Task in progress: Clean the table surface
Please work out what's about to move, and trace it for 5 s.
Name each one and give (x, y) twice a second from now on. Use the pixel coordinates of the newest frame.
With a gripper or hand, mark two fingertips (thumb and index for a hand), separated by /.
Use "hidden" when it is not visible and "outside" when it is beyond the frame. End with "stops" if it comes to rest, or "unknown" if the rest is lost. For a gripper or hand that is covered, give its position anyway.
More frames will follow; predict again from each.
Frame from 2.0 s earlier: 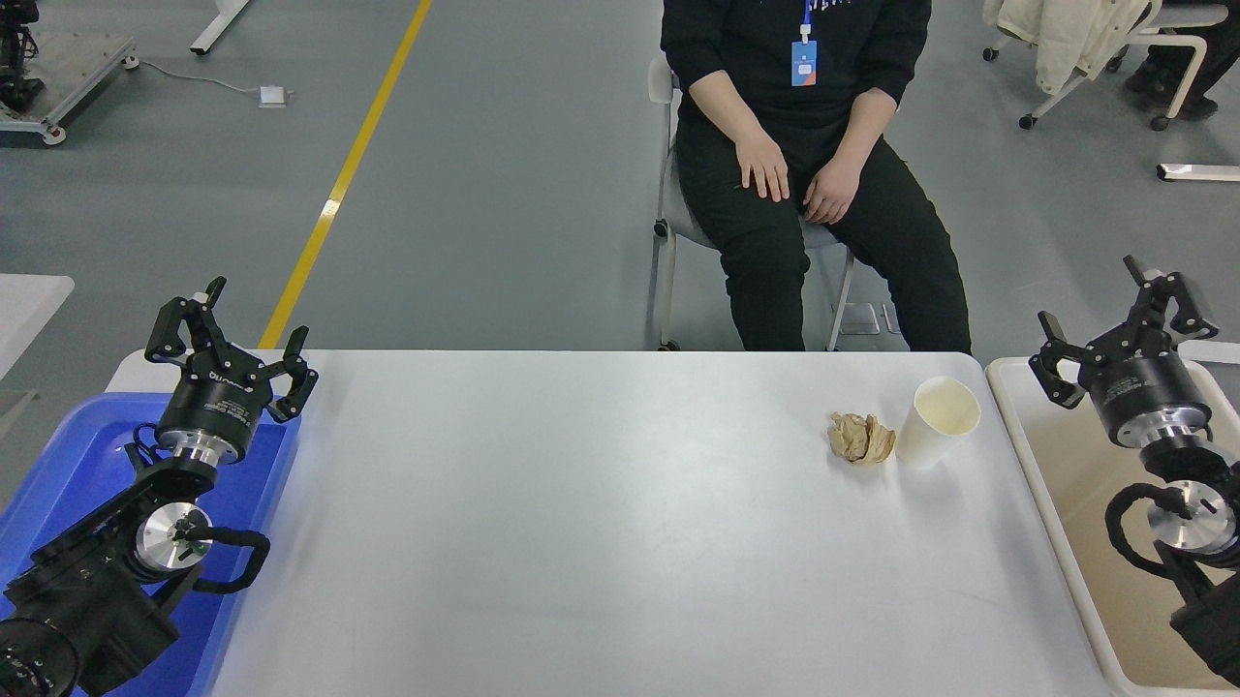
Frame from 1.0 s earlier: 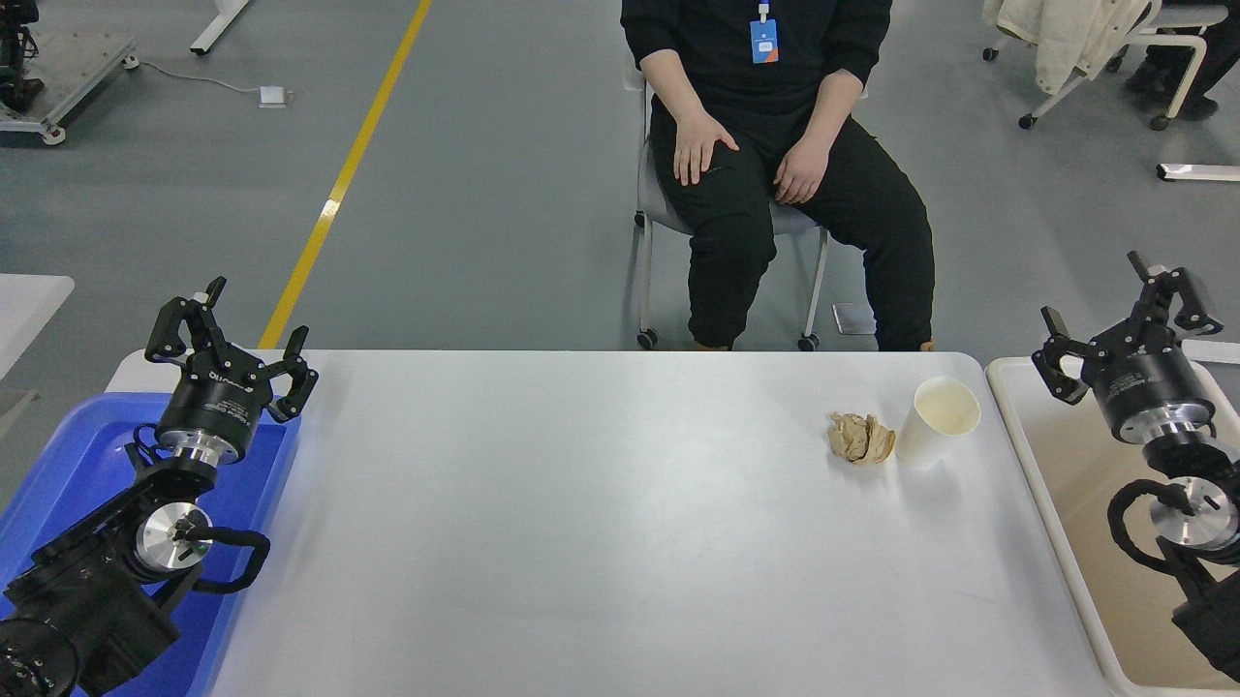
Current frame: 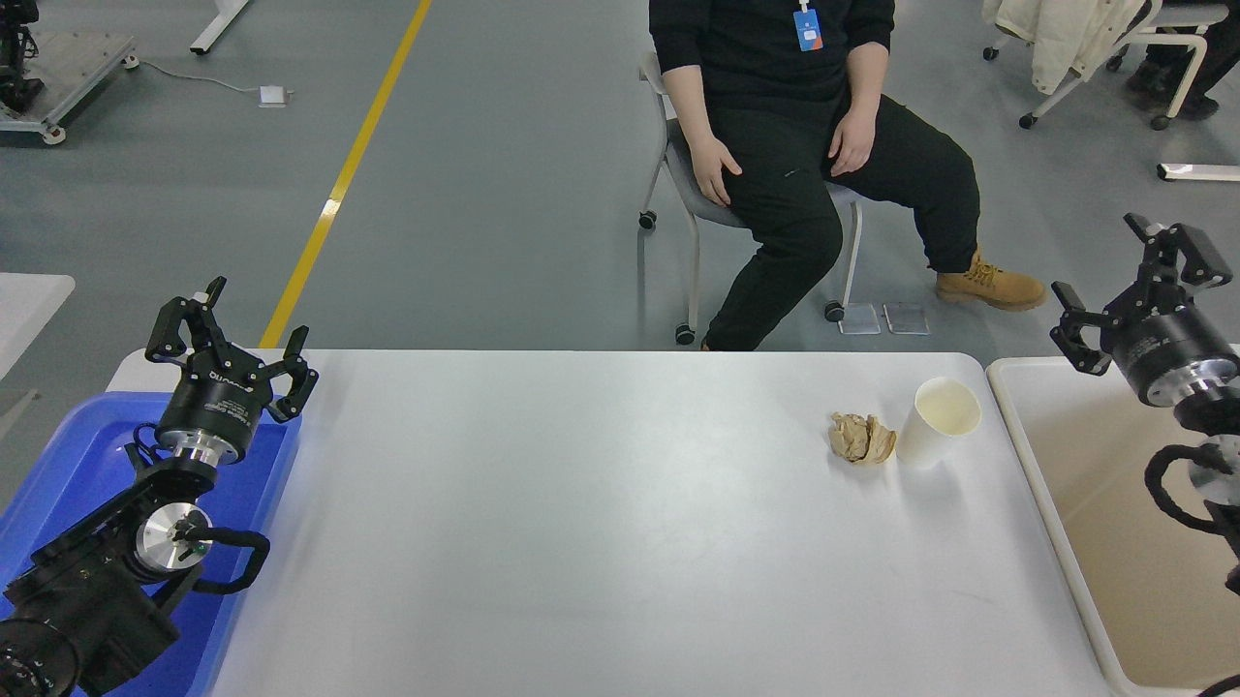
white paper cup: (938, 422) (938, 422) (938, 422) (938, 422) (938, 422) (938, 422) (938, 423) (934, 424) (932, 419) (945, 396) (1001, 326)
crumpled brown paper ball: (860, 438) (860, 438) (860, 438) (860, 438) (860, 438) (860, 438) (860, 438) (842, 431) (829, 423) stops
white wheeled chair: (752, 174) (754, 170) (755, 166) (763, 156) (771, 135) (791, 122) (804, 121) (807, 121) (830, 134) (869, 162) (889, 178)
right gripper: (1058, 285)/(1130, 217) (1060, 281)/(1101, 200) (1045, 311)/(1073, 274) (1013, 356)/(1032, 340) (963, 386)/(982, 369) (933, 406)/(950, 395) (932, 418)/(945, 408) (942, 427)/(952, 417) (948, 425)/(959, 416) (962, 403)/(974, 395) (1029, 340)/(1042, 326)
left hand: (740, 172)/(728, 203) (702, 205)/(688, 219) (703, 209)/(692, 221) (698, 190)/(689, 198) (705, 158)/(697, 166) (739, 151)/(731, 160) (750, 54)/(740, 63) (795, 2)/(784, 11) (835, 4)/(823, 14) outside (897, 60)/(891, 73)
right hand: (829, 153)/(833, 172) (820, 138)/(822, 163) (835, 146)/(836, 171) (834, 138)/(837, 163) (828, 129)/(830, 148) (847, 135)/(844, 160) (868, 134)/(866, 161) (872, 136)/(871, 163) (897, 155)/(899, 181) (943, 181)/(947, 205) (993, 182)/(1005, 204)

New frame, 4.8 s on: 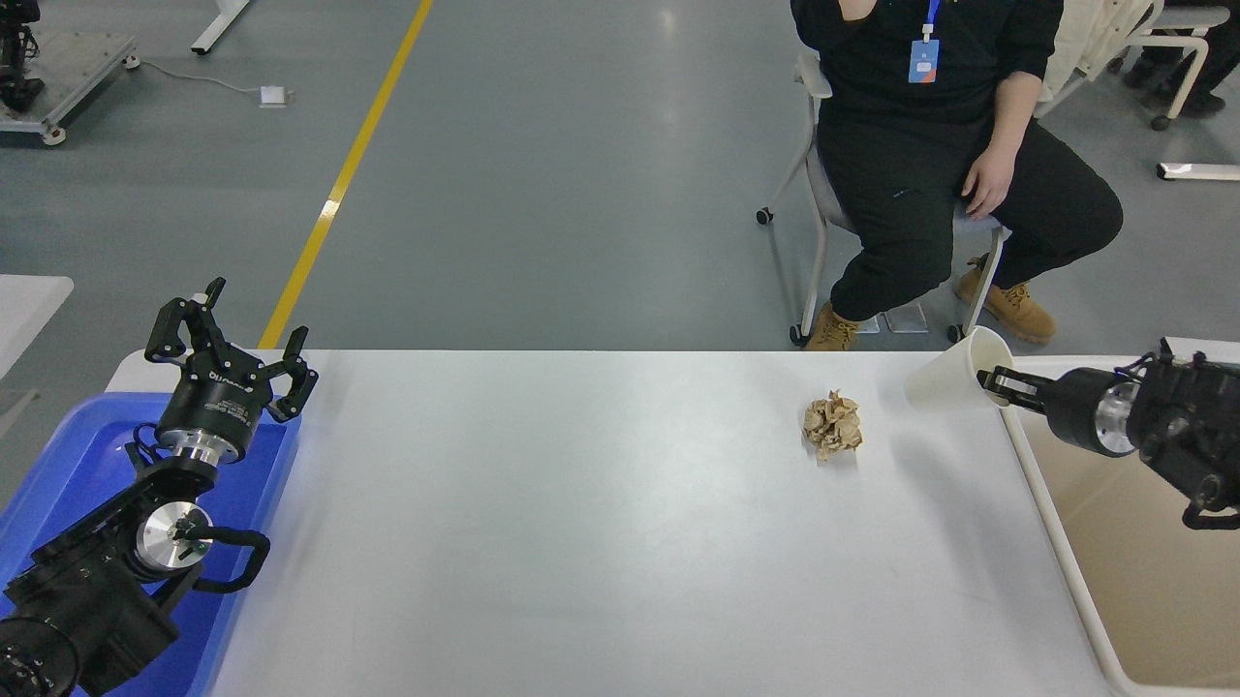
white paper cup: (961, 370) (1067, 255) (1180, 168) hidden hidden hidden (1199, 488) (1192, 494) hidden hidden hidden
right gripper: (978, 379)/(992, 370) (1108, 277)/(1122, 256) outside outside outside outside (1200, 486)/(1221, 476) (1192, 488)/(1212, 478) (1209, 450)/(1228, 441) outside outside
left hand: (872, 2)/(862, 14) (937, 151)/(935, 167) (926, 151)/(922, 166) stops
right hand: (965, 190)/(969, 211) (1038, 168)/(1064, 192) (1034, 166)/(1059, 187) (1015, 149)/(1042, 166) (1025, 144)/(1043, 158) (1033, 140)/(1045, 151) stops

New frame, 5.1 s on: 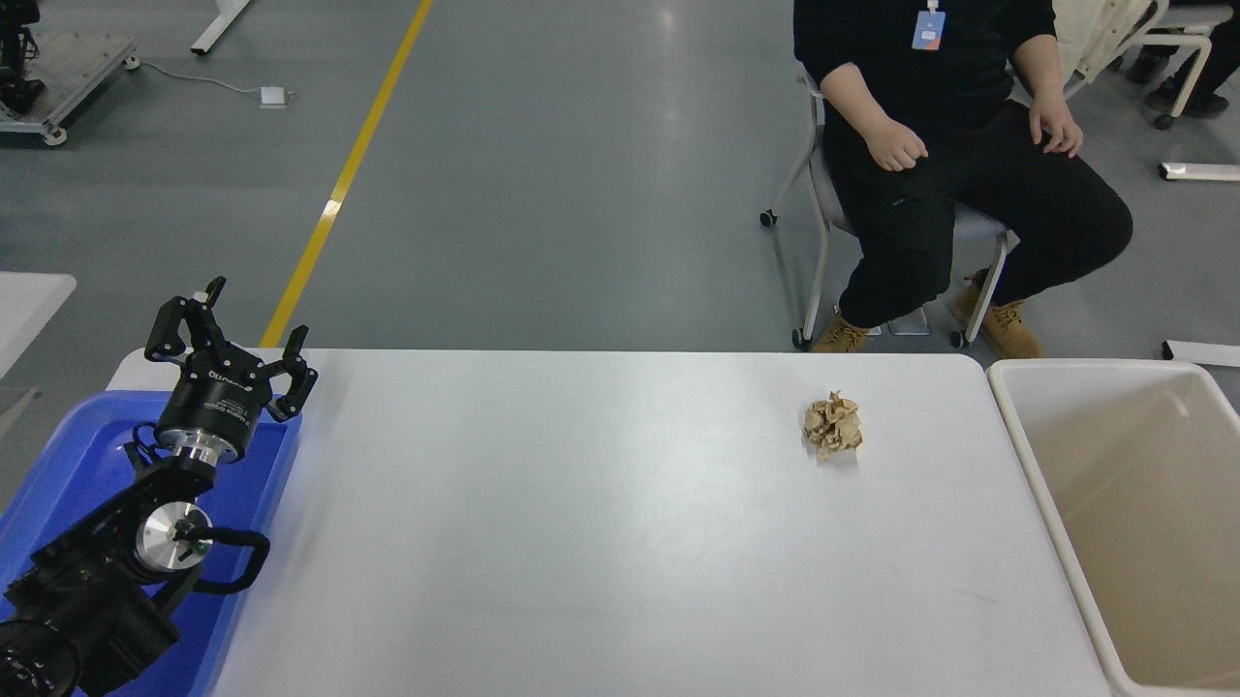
right gripper: outside (1130, 196)/(1143, 135) (1070, 242)/(1133, 182) (1041, 270)/(1130, 210) (1087, 266)/(1164, 196) (1074, 265)/(1099, 185) (945, 301)/(949, 257) (829, 360)/(837, 344) (798, 402)/(802, 389) (805, 421)/(812, 408) (807, 436)/(814, 420)

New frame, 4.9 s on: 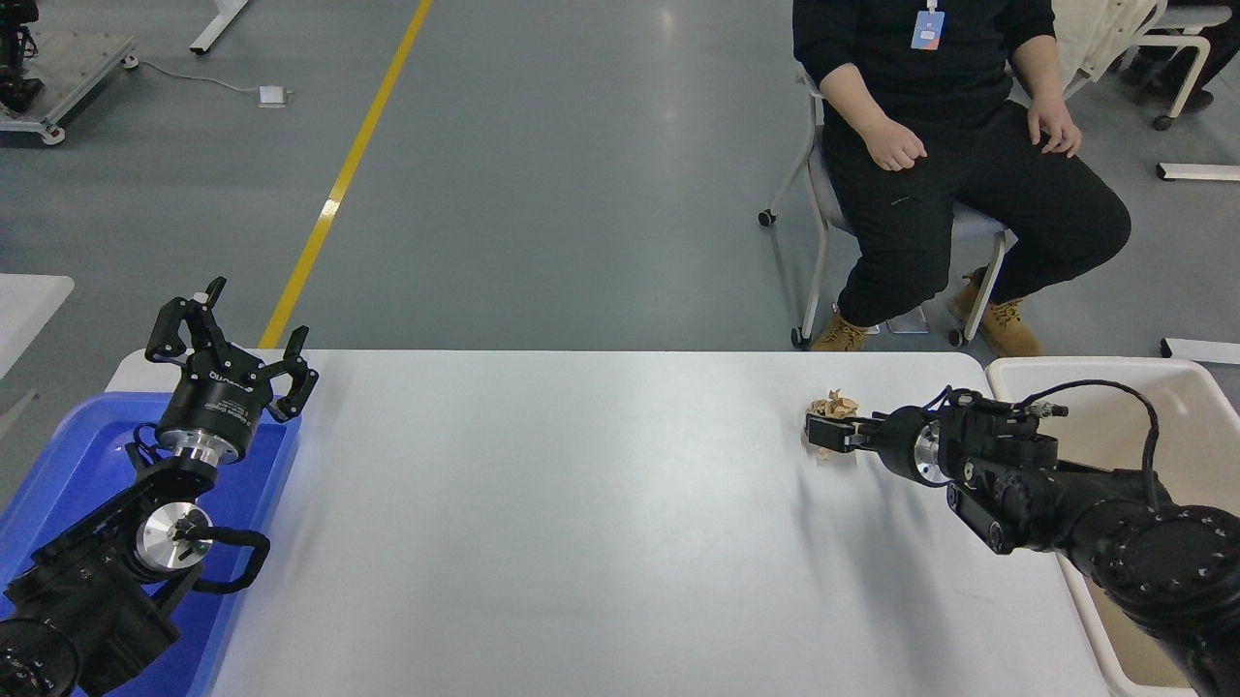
crumpled brown paper ball: (831, 424) (831, 424) (831, 423) (831, 421) (827, 417) (821, 413) (821, 415) (862, 397) (983, 335) (1138, 277) (1238, 354)
right gripper: (808, 434)/(816, 418) (804, 443)/(810, 424) (805, 452)/(810, 430) (808, 458)/(811, 434) (819, 461)/(821, 436) (835, 467)/(836, 440) (839, 468)/(841, 442) (879, 431)/(883, 411) (1000, 350)/(1009, 335) (1137, 269)/(1149, 256) outside
left hand: (922, 147)/(916, 163) (922, 147)/(916, 163) (921, 147)/(915, 163) (921, 147)/(915, 163) (931, 146)/(924, 161) (943, 139)/(936, 154) (947, 131)/(940, 148) (960, 155)/(954, 172) (930, 105)/(935, 135) (888, 26)/(903, 72) (953, 144)/(938, 162)
right hand: (1035, 141)/(1046, 153) (1035, 141)/(1046, 153) (1035, 141)/(1045, 153) (1035, 141)/(1044, 153) (1029, 147)/(1037, 161) (983, 168)/(987, 184) (941, 185)/(943, 200) (935, 217)/(935, 235) (930, 239)/(928, 260) (928, 236)/(926, 259) (930, 215)/(928, 237)

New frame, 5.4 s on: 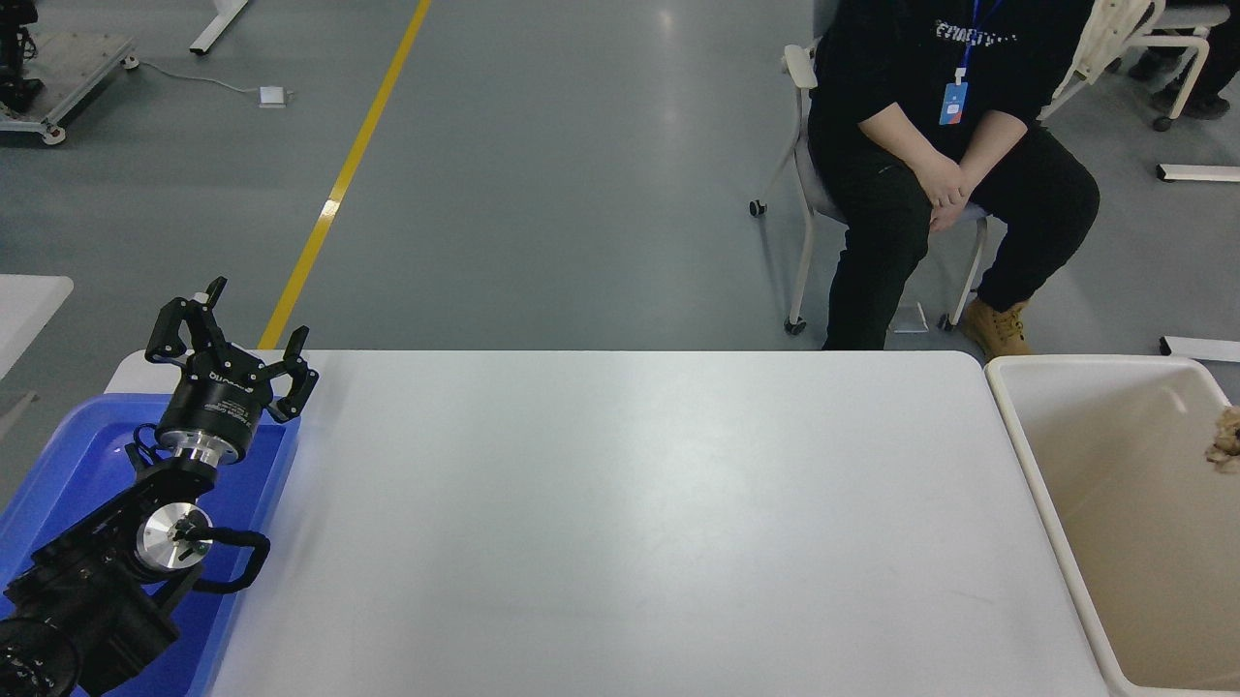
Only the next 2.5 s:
crumpled brown paper ball: (1236, 441) (1179, 497) hidden hidden hidden hidden
right gripper: outside (1195, 478)/(1209, 463) (1195, 455)/(1211, 441) outside outside (1114, 201)/(1221, 135)

